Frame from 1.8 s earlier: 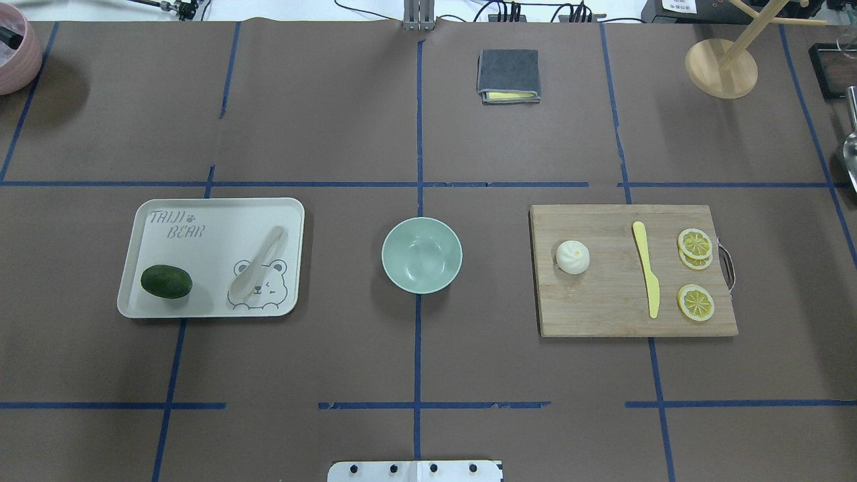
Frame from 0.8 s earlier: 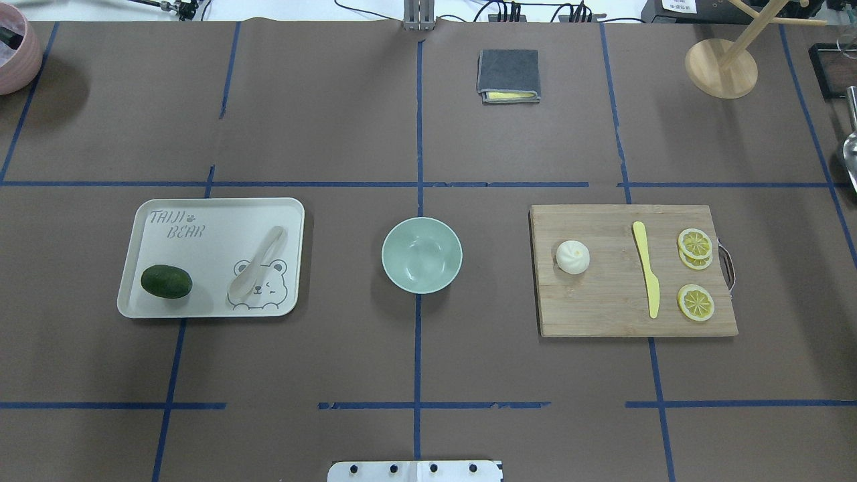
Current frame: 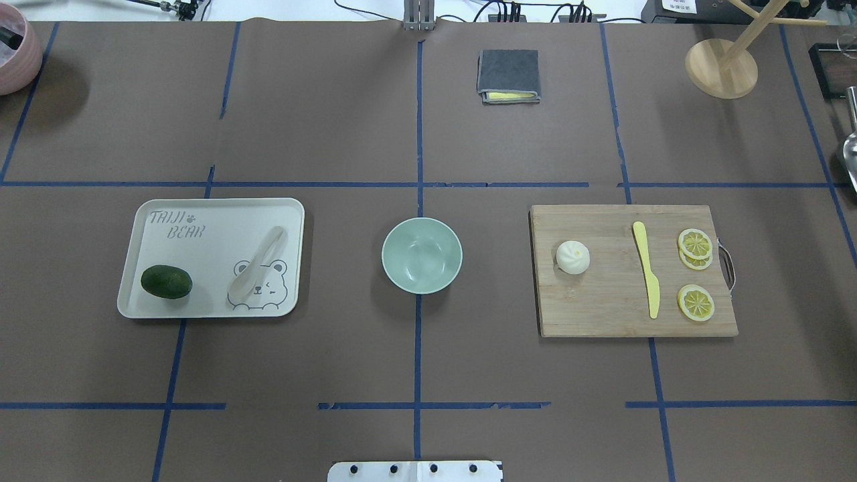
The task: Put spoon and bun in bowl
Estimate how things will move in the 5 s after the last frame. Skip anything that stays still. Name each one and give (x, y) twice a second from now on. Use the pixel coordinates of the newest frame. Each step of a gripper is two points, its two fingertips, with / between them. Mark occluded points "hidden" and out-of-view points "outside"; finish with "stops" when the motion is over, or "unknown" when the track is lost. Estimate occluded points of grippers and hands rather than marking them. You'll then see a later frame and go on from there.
white ceramic soup spoon: (254, 268) (254, 268) (254, 268) (254, 268) (254, 268) (254, 268) (254, 268) (252, 261) (274, 239) (357, 240) (410, 249)
robot's left gripper: outside (97, 134)/(127, 166) (196, 183)/(232, 210) (239, 217)/(278, 241) (247, 231)/(281, 254) (248, 237)/(277, 256) (261, 244)/(270, 250) (267, 241)/(269, 243) (306, 208)/(310, 209) (386, 214)/(389, 213) (399, 230)/(404, 228)

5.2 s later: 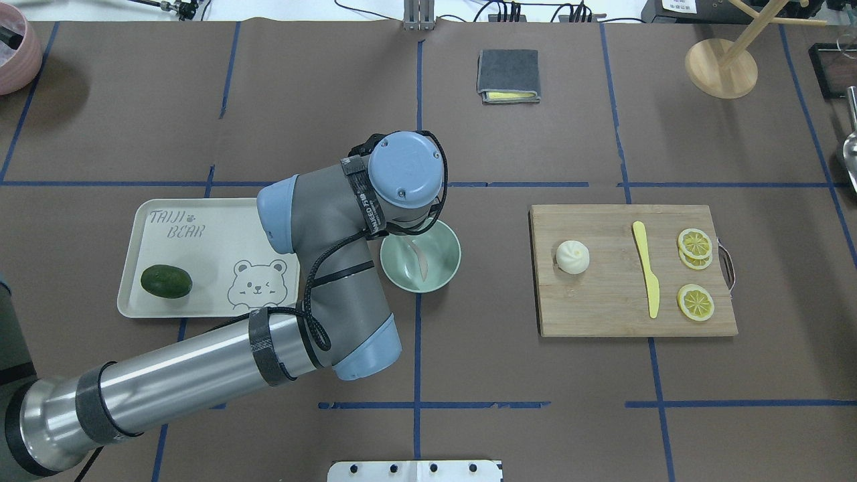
white steamed bun: (573, 257) (573, 257) (573, 257) (573, 257) (573, 257) (573, 257) (573, 257) (573, 257) (562, 256) (546, 254) (477, 254)
robot's left gripper: (390, 230)/(406, 224) (338, 220)/(391, 219) (215, 126)/(268, 151) (0, 61)/(50, 94) outside outside stops
robot's right gripper: outside outside outside outside (812, 167)/outside (681, 209)/(731, 197) (589, 241)/(636, 229) (556, 253)/(600, 242) (560, 256)/(590, 249) (555, 250)/(560, 249) (473, 246)/(477, 246)

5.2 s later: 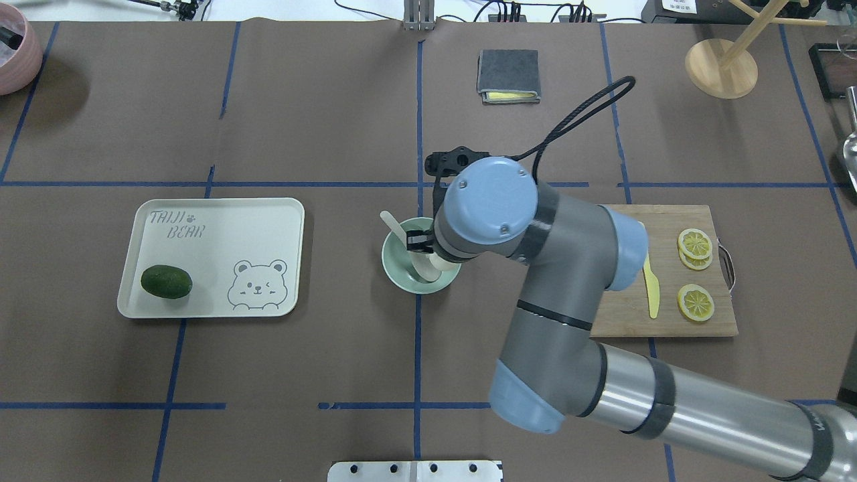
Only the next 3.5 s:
robot's right gripper: (442, 248)/(447, 248) (417, 252)/(423, 252) (398, 247)/(443, 247) (456, 198)/(509, 194) (629, 156)/(677, 141) (837, 169)/outside outside outside

